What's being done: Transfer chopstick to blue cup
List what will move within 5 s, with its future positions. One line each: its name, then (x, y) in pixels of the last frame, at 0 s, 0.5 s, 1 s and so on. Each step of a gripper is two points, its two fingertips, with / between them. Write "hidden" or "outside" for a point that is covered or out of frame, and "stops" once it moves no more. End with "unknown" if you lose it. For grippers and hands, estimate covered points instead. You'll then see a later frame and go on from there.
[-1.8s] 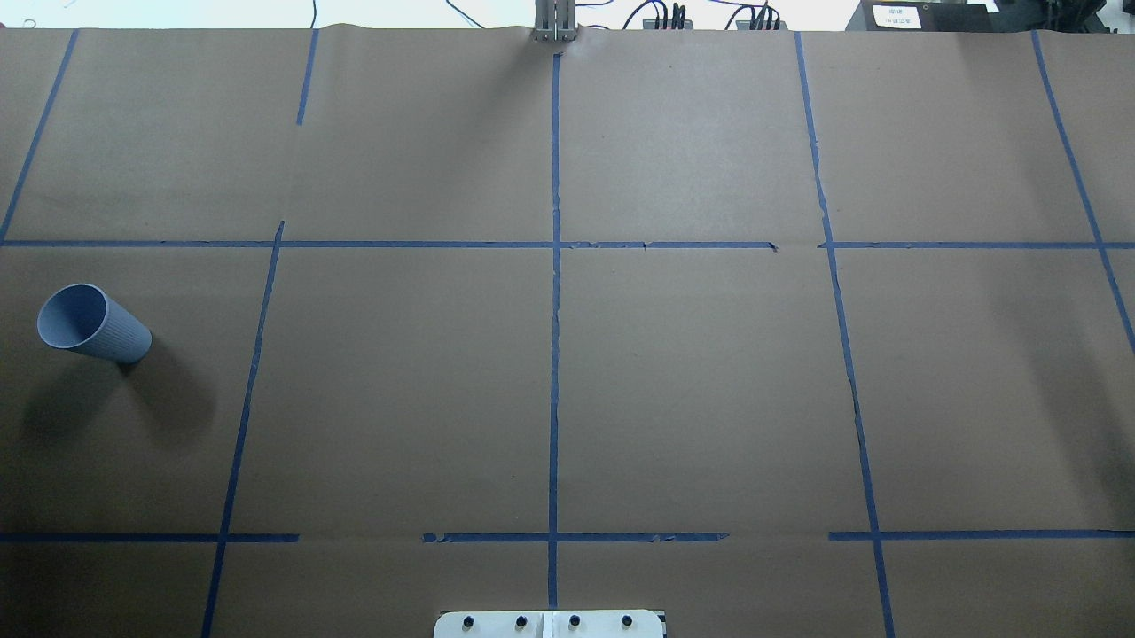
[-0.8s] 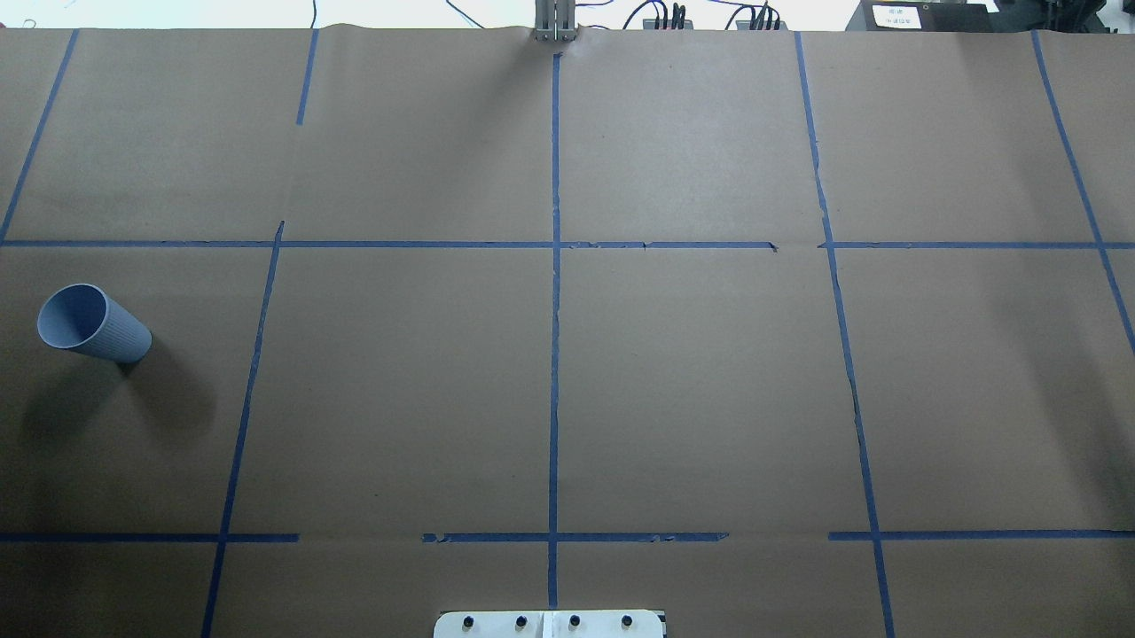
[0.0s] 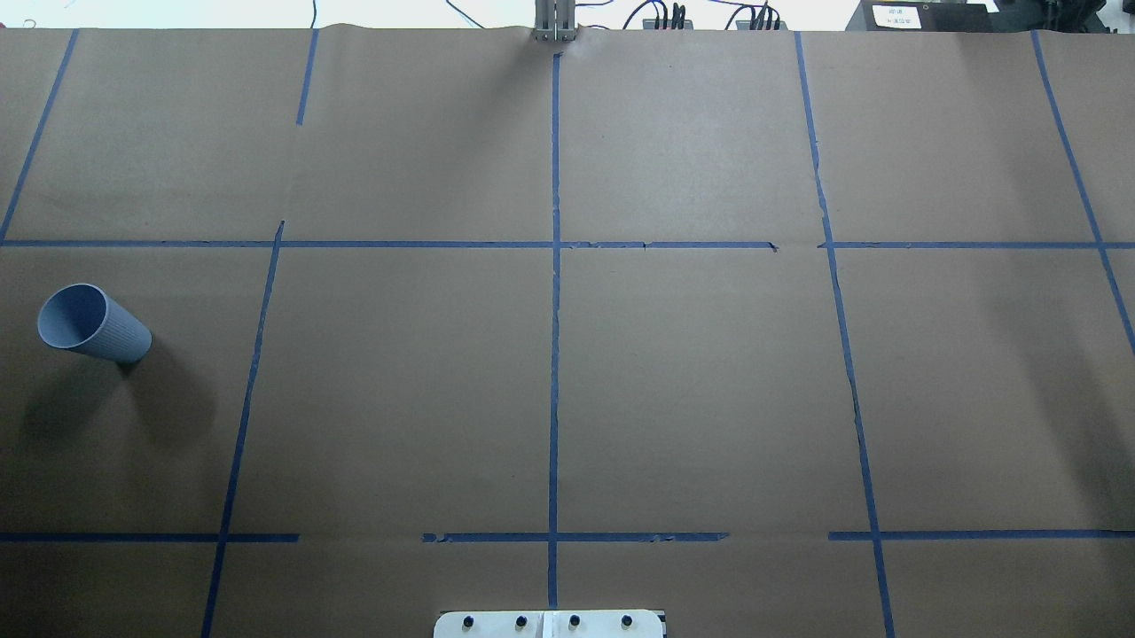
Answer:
blue cup: (94, 324) (94, 324) (94, 324) (94, 324) (97, 324) (107, 320) (146, 299) (286, 287) (539, 296) (580, 317) (570, 326)
robot's left gripper: outside outside/(38, 277) (12, 304)/(75, 314) (41, 321)/(102, 331) (75, 329)/(107, 333) (103, 325)/(105, 325) (152, 301)/(154, 302) (331, 284)/(334, 284) (527, 307)/(529, 307) (557, 330)/(559, 330) (541, 337)/(545, 336)

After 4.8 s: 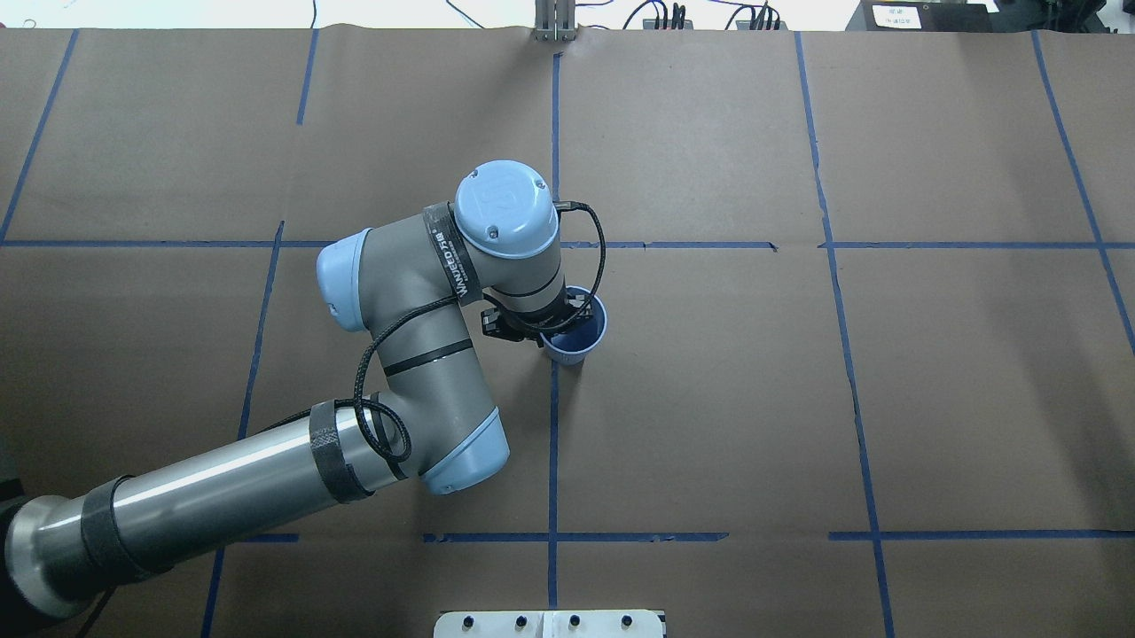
robot's left gripper: (547, 335)/(549, 335) (530, 334)/(550, 331) (408, 289)/(482, 285) (148, 212)/(219, 228) outside outside stops

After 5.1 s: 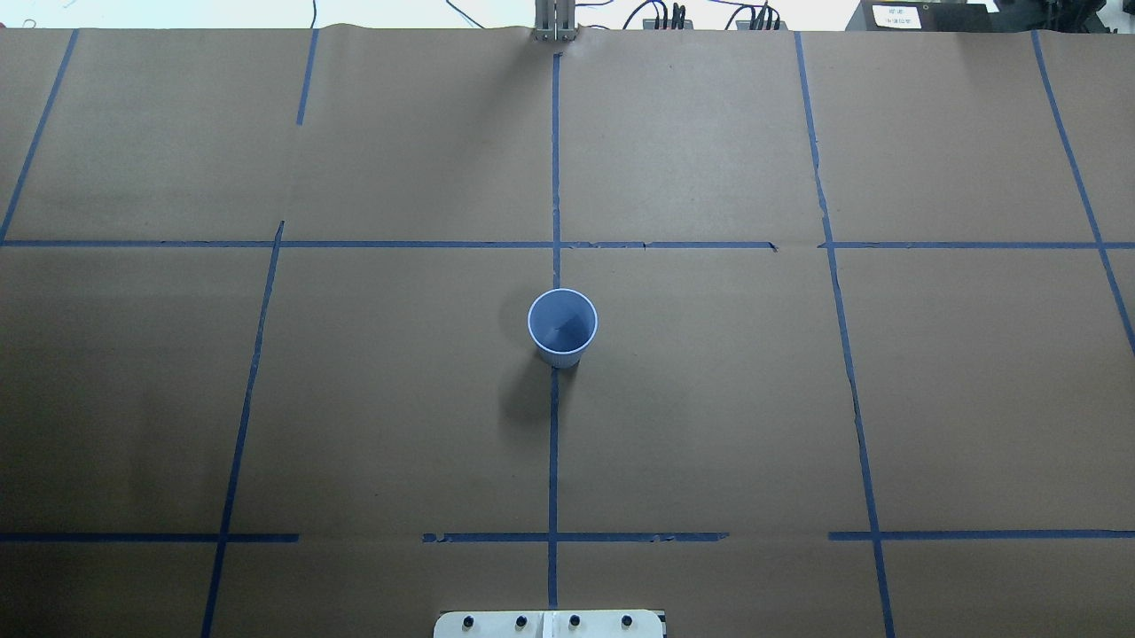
pink chopstick: hidden hidden hidden hidden (1061, 227) (882, 200) (702, 204) (580, 199) (566, 222) (573, 254) (577, 274)
robot's right gripper: outside outside outside outside (1131, 91)/outside (918, 98)/(925, 100) (725, 119)/(733, 121) (595, 116)/(603, 119) (577, 144)/(584, 146) (589, 180)/(596, 182) (590, 203)/(597, 204)

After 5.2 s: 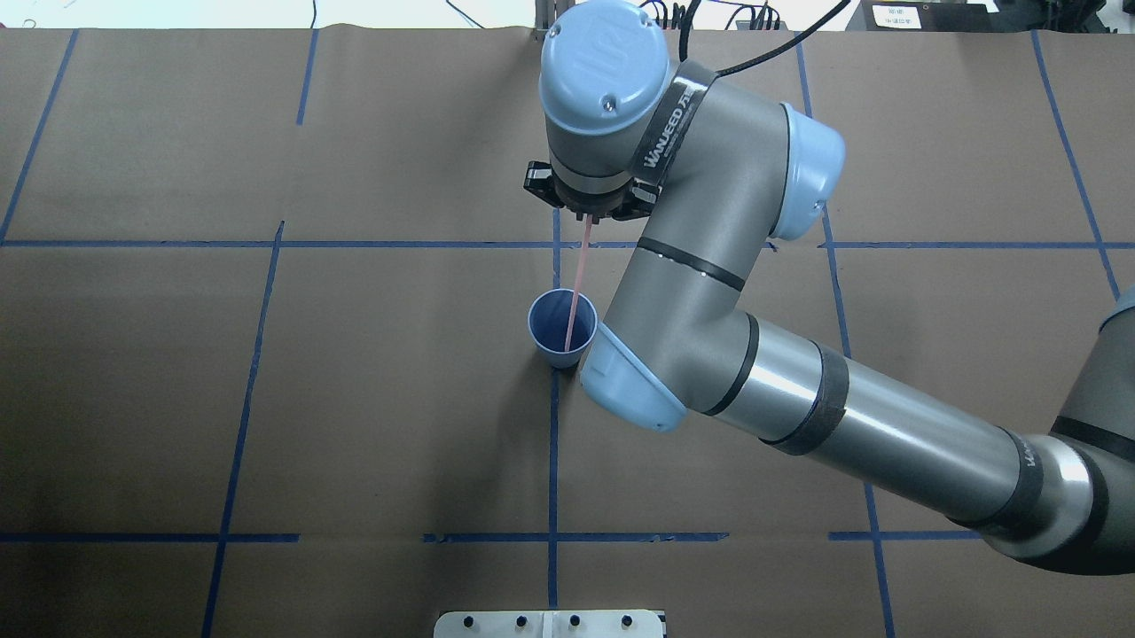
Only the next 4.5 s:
robot's right gripper: (584, 210)/(598, 213) (558, 212)/(623, 223) (566, 208)/(644, 222) (693, 165)/(773, 171) (891, 147)/(967, 138) outside outside outside outside outside

